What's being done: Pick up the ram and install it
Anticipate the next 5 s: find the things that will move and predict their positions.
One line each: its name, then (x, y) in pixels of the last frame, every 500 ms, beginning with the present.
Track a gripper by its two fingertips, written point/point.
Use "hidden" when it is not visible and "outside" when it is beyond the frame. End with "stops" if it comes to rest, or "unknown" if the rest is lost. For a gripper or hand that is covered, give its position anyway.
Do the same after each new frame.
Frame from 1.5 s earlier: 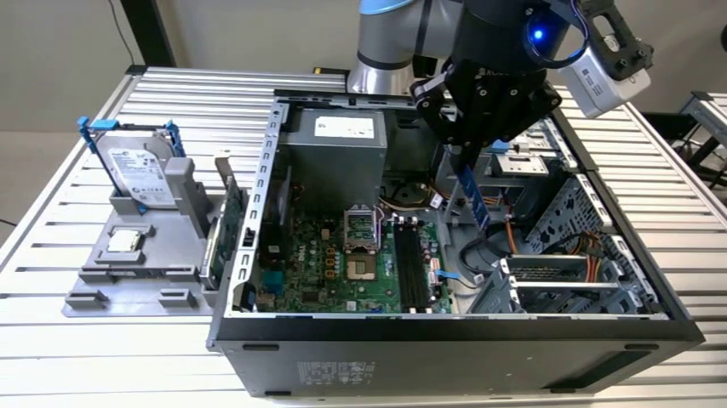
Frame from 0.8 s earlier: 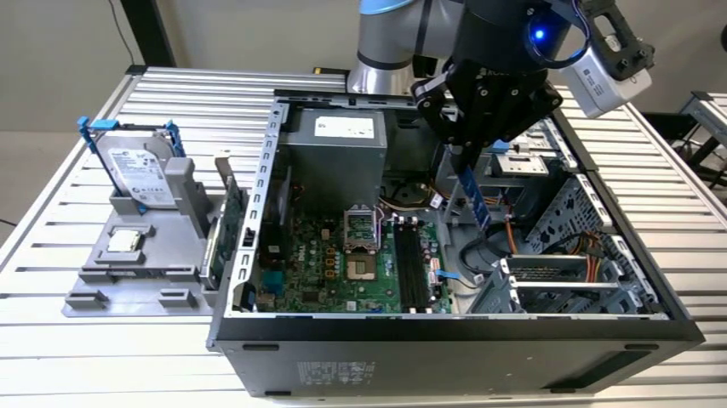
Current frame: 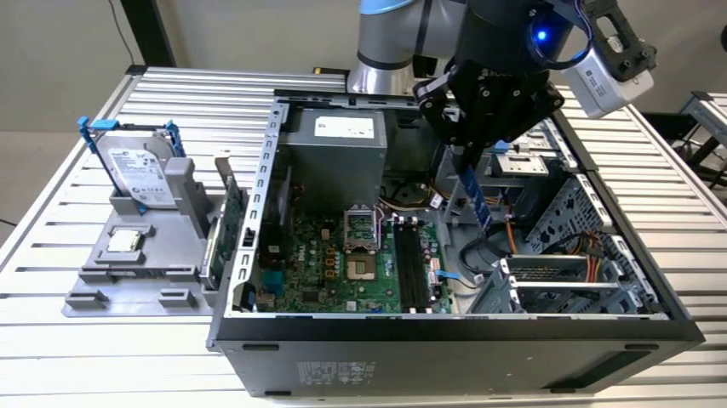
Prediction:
RAM stick: (466, 176) (470, 178) (471, 179) (471, 180) (471, 181) (470, 184) (470, 186) (469, 187) (468, 190) (467, 192) (466, 195)
gripper: (463, 168)/(463, 168) (466, 170)/(466, 170) (468, 171)/(468, 171) (468, 171)/(468, 171) (467, 173)/(467, 173) (467, 175)/(467, 175) (466, 177)/(466, 177) (466, 178)/(466, 178) (465, 181)/(465, 181) stops

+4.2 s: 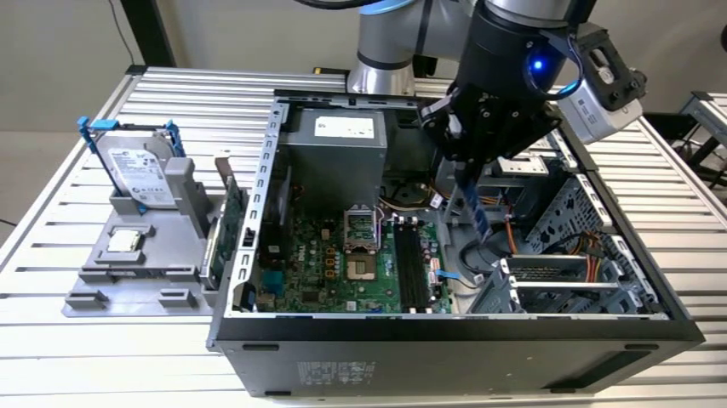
RAM stick: (468, 190) (467, 194) (466, 197) (465, 200) (463, 203) (463, 205) (462, 209) (460, 214) (457, 219) (451, 224) (447, 228)
gripper: (465, 181)/(465, 181) (464, 184)/(464, 184) (463, 187)/(463, 187) (462, 189)/(462, 189) (461, 192)/(461, 192) (460, 194)/(460, 194) (460, 198)/(460, 198) (458, 203)/(458, 203) (455, 209)/(455, 209) (450, 214)/(450, 214) (447, 219)/(447, 219)

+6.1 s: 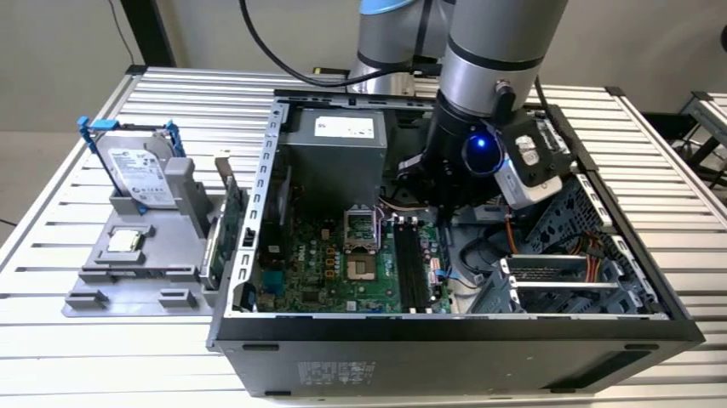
RAM stick: (441, 232) (439, 235) (436, 239) (435, 241) (433, 245) (431, 248) (430, 250) (429, 252) (428, 254) stops
gripper: (441, 221)/(441, 221) (439, 224)/(439, 224) (437, 226)/(437, 226) (435, 229)/(435, 229) (433, 233)/(433, 233) (431, 237)/(431, 237) (431, 238)/(431, 238) (429, 240)/(429, 240) (427, 243)/(427, 243) stops

